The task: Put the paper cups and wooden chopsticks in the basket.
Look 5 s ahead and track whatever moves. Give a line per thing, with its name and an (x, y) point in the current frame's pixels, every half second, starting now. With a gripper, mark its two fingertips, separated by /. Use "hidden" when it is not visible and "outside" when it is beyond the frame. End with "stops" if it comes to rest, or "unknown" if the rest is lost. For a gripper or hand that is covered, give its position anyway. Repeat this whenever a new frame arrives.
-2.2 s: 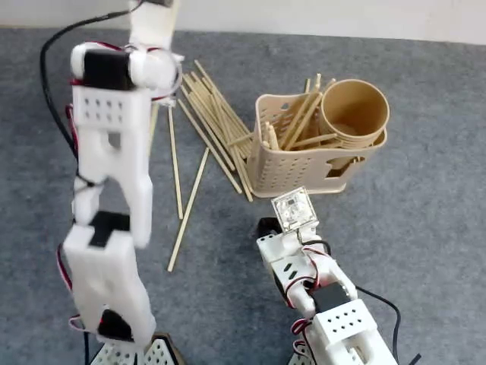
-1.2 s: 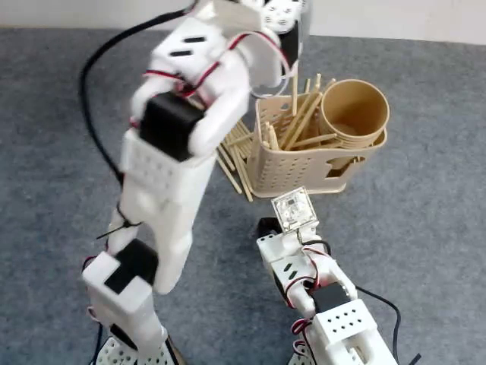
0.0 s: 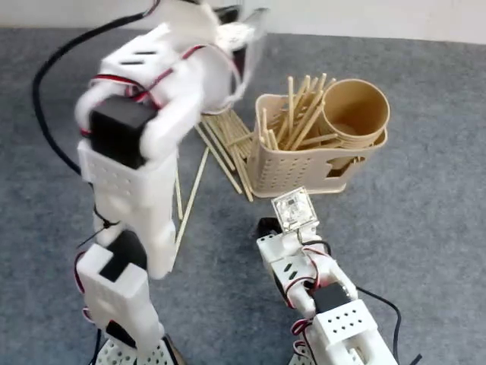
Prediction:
wooden chopstick: (188, 209) (188, 209) (188, 209) (188, 209) (176, 202) (162, 189) (165, 147) (208, 76) (267, 56) (298, 91) (300, 116)
wooden chopstick: (175, 160) (175, 160) (175, 160) (175, 160) (185, 161) hidden (171, 118) (207, 61) (266, 44) (293, 82) (291, 108)
left gripper: (238, 7)/(267, 10) (161, 85)/(190, 87) (167, 147)/(202, 151) (167, 187)/(203, 192) (175, 187)/(183, 189) (162, 176)/(168, 177) (165, 119)/(172, 120) (203, 36)/(213, 36) (264, 6)/(275, 6) (290, 7)/(317, 12) (233, 35)/(272, 43)

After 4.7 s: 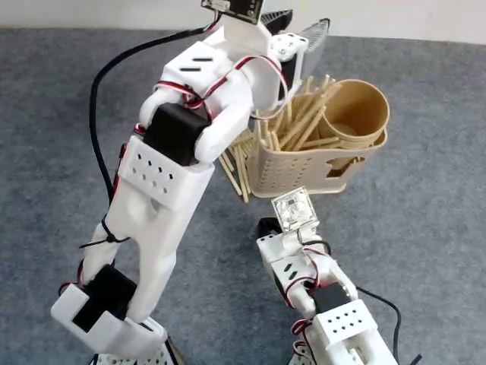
wooden chopstick: (213, 145) (213, 145) (213, 145) (213, 145) hidden hidden hidden hidden (185, 171) (176, 174) (188, 176)
wooden chopstick: (207, 125) (207, 125) (207, 125) (207, 125) (207, 125) hidden hidden hidden (184, 160) (176, 164) (188, 164)
wooden chopstick: (235, 148) (235, 148) (235, 148) (235, 148) (235, 148) (235, 148) hidden hidden (195, 172) (179, 166) (170, 135)
wooden chopstick: (214, 120) (214, 120) (214, 120) (214, 120) (214, 120) (214, 120) (213, 123) (204, 133) (179, 146) (155, 128) (136, 77)
wooden chopstick: (238, 139) (238, 139) (238, 139) (238, 139) (238, 139) (238, 139) hidden hidden (186, 157) (161, 137) (141, 83)
wooden chopstick: (217, 131) (217, 131) (217, 131) (217, 131) (217, 131) (217, 131) hidden hidden (180, 149) (154, 125) (133, 67)
left gripper: (291, 11)/(328, 20) (194, 51)/(234, 58) (93, 128)/(109, 123) (84, 219)/(91, 217) (93, 237)/(99, 235) stops
right gripper: (260, 224)/(267, 220) (270, 219)/(277, 216) (277, 236)/(285, 233) (245, 230)/(257, 222) (201, 192)/(224, 175) (207, 170)/(231, 156) (211, 167)/(235, 153) (205, 169)/(224, 158) (190, 172)/(200, 166) (168, 154)/(177, 148) (146, 109)/(158, 103)

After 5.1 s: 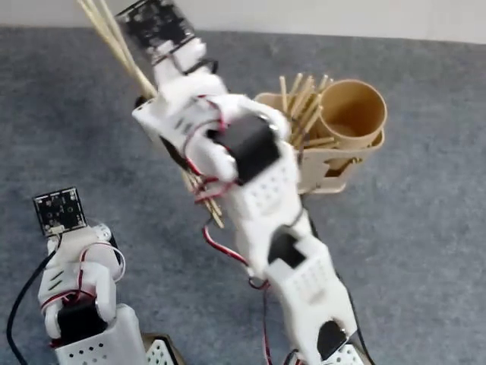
wooden chopstick: (169, 129) (234, 220) (277, 219) (290, 227) stops
wooden chopstick: (133, 67) (187, 66) (255, 27) (278, 33) (278, 48) (277, 61) (258, 84) stops
wooden chopstick: (137, 72) (192, 74) (259, 37) (282, 43) (281, 58) (279, 70) (254, 93) stops
wooden chopstick: (129, 55) (178, 55) (252, 16) (275, 22) (273, 36) (273, 47) (278, 76) (209, 128) stops
right gripper: (142, 100)/(154, 94) (192, 93)/(211, 84) (248, 32)/(265, 28) (270, 44)/(288, 42) (272, 70)/(288, 68) (273, 89)/(287, 89) (286, 88)/(325, 81) (298, 116)/(329, 109) (281, 202)/(313, 192) (265, 225)/(295, 213) (250, 249)/(278, 234)

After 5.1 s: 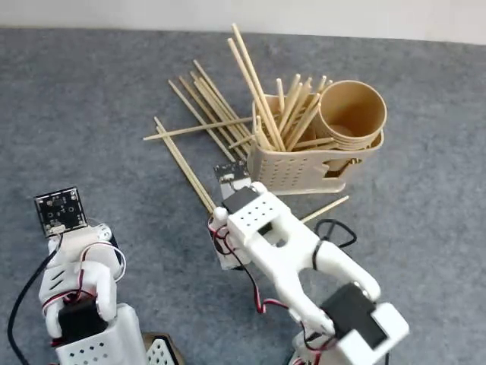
wooden chopstick: (290, 227) (290, 227) (283, 232) (283, 232) (283, 233) (284, 237) (285, 242) hidden (253, 34) (266, 55) (278, 79)
right gripper: (247, 254)/(274, 239) (246, 244)/(270, 230) (236, 259)/(262, 244) (249, 256)/(258, 240) (258, 254)/(254, 238) (255, 255)/(251, 243) (251, 256)/(248, 249) (221, 184)/(227, 180) (238, 50)/(253, 49) (257, 27)/(274, 25) (263, 42)/(287, 35)

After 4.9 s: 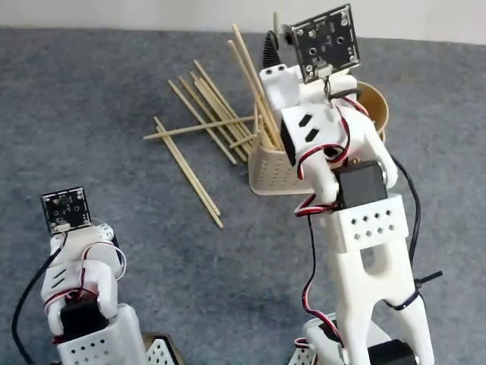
wooden chopstick: (190, 177) (190, 177) (190, 177) hidden hidden hidden (186, 192) (177, 200) (181, 209) (195, 217) (216, 222)
wooden chopstick: (187, 166) (187, 166) (187, 166) hidden hidden hidden (182, 180) (171, 189) (174, 197) (186, 203) (205, 204)
wooden chopstick: (279, 76) (277, 90) stops
left gripper: (98, 239)/(105, 236) (83, 241)/(90, 238) (80, 242)/(87, 239) (80, 242)/(87, 239) (81, 241)/(88, 238) (82, 241)/(89, 238) (86, 239)/(93, 237) (106, 231)/(113, 230) (122, 248)/(129, 248) (132, 263)/(138, 263) (132, 266)/(139, 266)
right gripper: (270, 32)/(287, 29) (233, 84)/(286, 59) (172, 141)/(209, 125) (176, 176)/(204, 157) (183, 181)/(208, 163) (184, 181)/(201, 169) (180, 186)/(188, 181) (167, 192)/(174, 186) (169, 200)/(176, 193) (184, 213)/(194, 204) (216, 232)/(231, 220)

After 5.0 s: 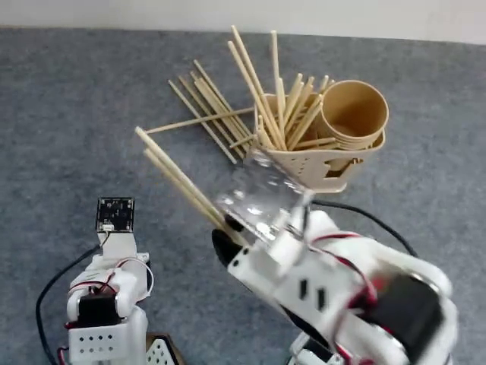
wooden chopstick: (216, 222) (303, 144) (351, 114) (330, 58) (306, 44) (297, 65) (289, 86) (286, 91) (268, 90) (254, 90) (254, 90)
wooden chopstick: (205, 204) (309, 122) (375, 83) (345, 33) (315, 23) (304, 47) (294, 73) (292, 79) (286, 83) (283, 85) (283, 85)
right gripper: (216, 232)/(231, 220) (296, 179)/(318, 172) (328, 143)/(355, 139) (315, 63)/(339, 62) (296, 34)/(316, 35) (288, 65)/(305, 65) (280, 93)/(295, 92) (278, 99)/(293, 99) (285, 98)/(304, 93) (280, 112)/(302, 103) (264, 135)/(286, 125)

